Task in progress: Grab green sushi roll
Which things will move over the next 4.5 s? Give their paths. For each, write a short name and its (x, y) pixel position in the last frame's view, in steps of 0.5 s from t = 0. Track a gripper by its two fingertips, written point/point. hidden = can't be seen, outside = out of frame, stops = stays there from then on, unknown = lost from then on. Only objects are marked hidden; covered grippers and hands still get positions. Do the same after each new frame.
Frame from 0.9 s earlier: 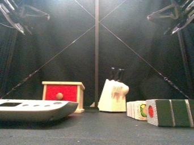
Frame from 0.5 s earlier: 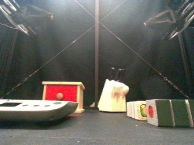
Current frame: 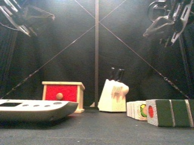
green sushi roll: (174, 113) (174, 113) (174, 113) (174, 113) (174, 113) (174, 113) (174, 113) (174, 113) (172, 112) (169, 95)
left gripper: (54, 16)/(54, 19) (54, 18)/(54, 21) (54, 20)/(53, 22) (53, 21)/(53, 24) (53, 22)/(52, 25) (53, 23)/(52, 26) (52, 25)/(51, 27) (52, 26)/(51, 28) (52, 26)/(51, 29) (51, 27)/(50, 30)
right gripper: (144, 35)/(145, 36) (149, 41)/(150, 42) (162, 45)/(161, 46) (175, 49)/(172, 49) (185, 58)/(177, 60) (192, 76)/(172, 83) (188, 96)/(167, 99) (186, 118)/(166, 112) (183, 122)/(170, 116) (178, 105)/(166, 101)

